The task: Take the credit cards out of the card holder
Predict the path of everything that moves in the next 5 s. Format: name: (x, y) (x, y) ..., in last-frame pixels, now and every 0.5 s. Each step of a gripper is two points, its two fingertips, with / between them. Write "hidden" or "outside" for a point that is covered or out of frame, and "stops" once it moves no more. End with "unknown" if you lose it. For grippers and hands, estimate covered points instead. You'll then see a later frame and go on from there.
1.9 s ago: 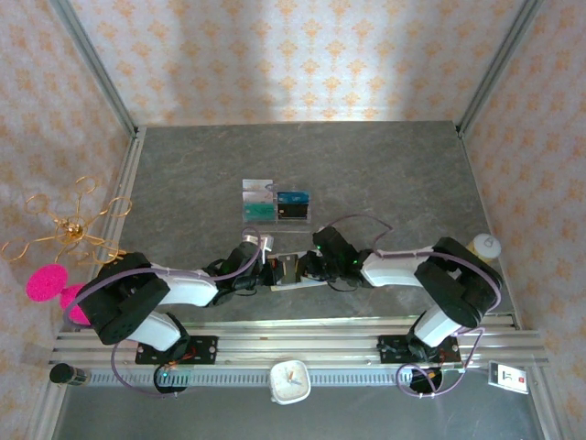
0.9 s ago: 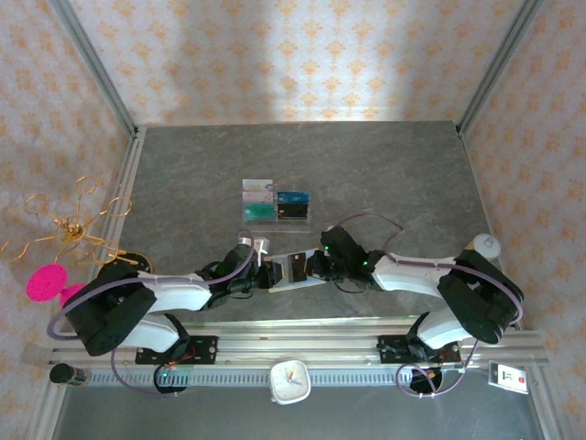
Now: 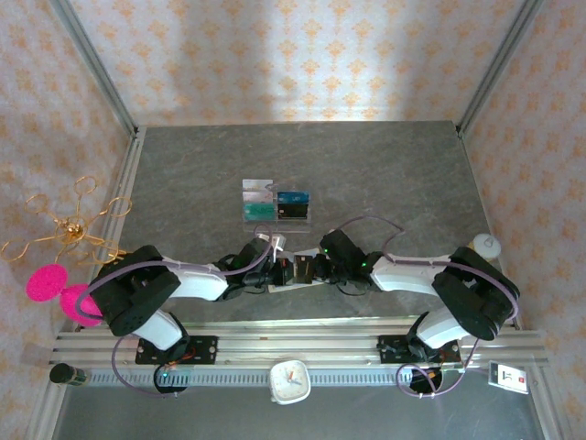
black credit card: (303, 269) (303, 269) (306, 269) (315, 256) (312, 230) (293, 196) (295, 199) stops
robot's left gripper: (294, 269)/(295, 269) (296, 261)/(297, 261) (296, 266)/(297, 266) (299, 265)/(299, 265) (289, 241)/(296, 241) (245, 236)/(269, 233) (228, 231)/(255, 227) (222, 233)/(250, 228) stops
robot's right gripper: (310, 270)/(314, 271) (310, 269)/(315, 270) (311, 268)/(316, 269) (316, 263)/(316, 263) (321, 226)/(321, 226) (292, 191)/(292, 191) (288, 199)/(288, 199) (293, 203)/(293, 203) (293, 201)/(293, 201) stops

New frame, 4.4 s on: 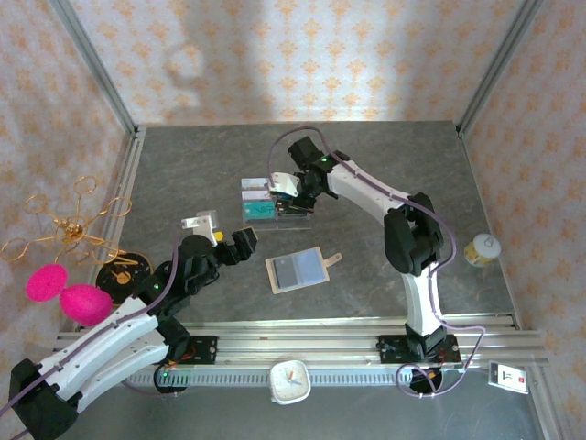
robot's left gripper: (222, 233)/(250, 229) (221, 233)/(250, 229) (221, 233)/(250, 229) (223, 234)/(251, 230) (222, 239)/(247, 233) (229, 247)/(254, 242) (239, 256)/(256, 253) (267, 272)/(267, 272) (285, 274)/(286, 274) (296, 271)/(300, 271) (260, 264)/(267, 263)
robot's right gripper: (293, 203)/(293, 203) (295, 199)/(295, 199) (296, 199)/(296, 197) (283, 188)/(286, 180) (286, 217)/(295, 214) (282, 275)/(292, 270) (288, 275)/(288, 275) (288, 277)/(288, 277) (292, 265)/(300, 265) (314, 260)/(321, 260) (278, 274)/(286, 273)

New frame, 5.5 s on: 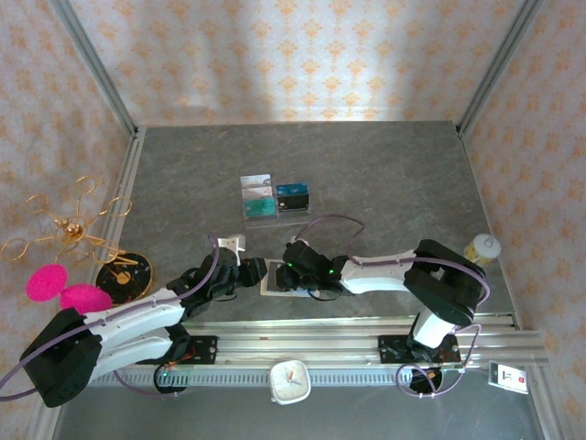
black credit card: (277, 277) (280, 275) (281, 274) (281, 274) (281, 274) (283, 275) (284, 276) (286, 276) (288, 276) stops
robot's left gripper: (258, 264)/(266, 263) (258, 264)/(265, 263) (277, 263)/(277, 263) (276, 268)/(276, 268) (277, 269)/(277, 269) (275, 273)/(275, 273) (276, 271)/(276, 271) (278, 272)/(278, 272) (276, 275)/(276, 275) (283, 266)/(283, 266) (285, 272)/(285, 272)
robot's right gripper: (279, 277)/(287, 277) (284, 274)/(292, 274) (292, 267)/(296, 267) (289, 272)/(293, 272) (290, 275)/(292, 275) (298, 275)/(298, 275) (296, 274)/(299, 274) (295, 279)/(296, 279) (303, 276)/(303, 276) (299, 273)/(305, 274) (298, 275)/(303, 275)

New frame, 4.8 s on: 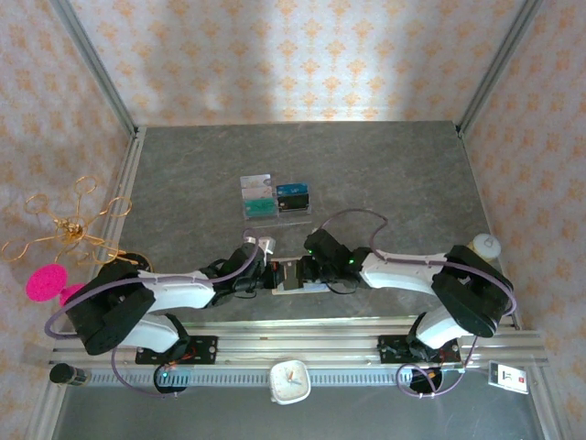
black credit card: (292, 275) (292, 275) (293, 275) (292, 275) (291, 274) (291, 274) (297, 275) (305, 274) (299, 278) stops
robot's right gripper: (299, 271)/(305, 272) (298, 275)/(304, 275) (297, 275)/(303, 275) (299, 273)/(304, 273) (297, 276)/(302, 276) (302, 276)/(302, 276) (307, 277)/(307, 277) (317, 271)/(317, 271) (309, 280)/(309, 280) (308, 275)/(315, 276) (304, 276)/(312, 277)

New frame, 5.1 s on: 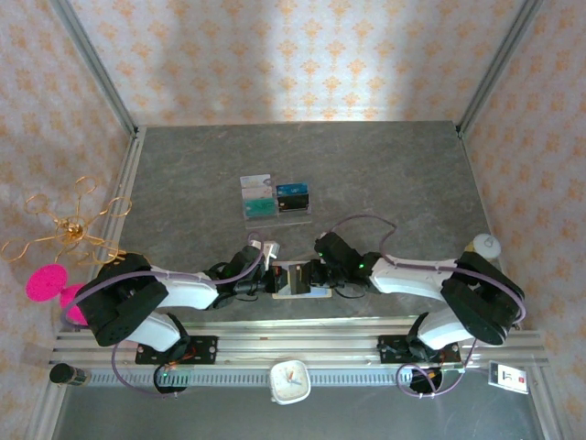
robot's right gripper: (304, 276)/(312, 277) (297, 279)/(303, 280) (305, 272)/(314, 275) (322, 267)/(327, 268) (299, 267)/(304, 267) (304, 264)/(310, 265) (298, 266)/(303, 267) (302, 265)/(307, 267) (298, 260)/(303, 262) (302, 271)/(306, 272) (305, 274)/(305, 274)

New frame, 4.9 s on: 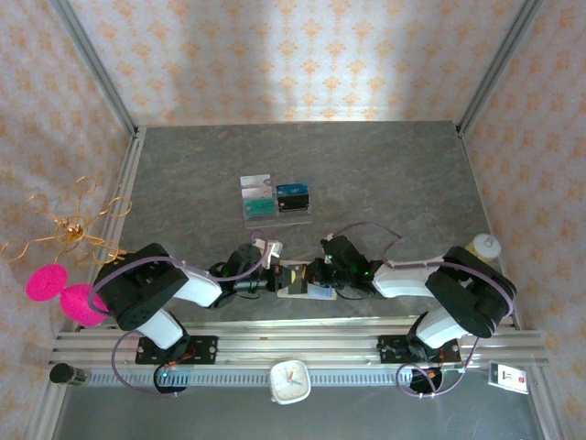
black credit card: (299, 280) (308, 280) (314, 258) (309, 203) (293, 192) (295, 194) (294, 197) (294, 199) (293, 202) (293, 203) hidden
robot's left gripper: (294, 276)/(294, 276) (295, 275)/(295, 276) (287, 272)/(295, 272) (264, 260)/(287, 261) (242, 251)/(270, 251) (225, 239)/(256, 237) (219, 236)/(251, 234) (220, 237)/(251, 235) (219, 237)/(251, 234) stops
robot's right gripper: (305, 275)/(305, 275) (315, 276)/(315, 276) (317, 256)/(317, 256) (311, 195)/(311, 195) (294, 186)/(294, 186) (292, 193)/(292, 193) (296, 194)/(296, 194) (292, 193)/(292, 193) (293, 198)/(293, 198) (287, 198)/(288, 189) (265, 191)/(272, 183)

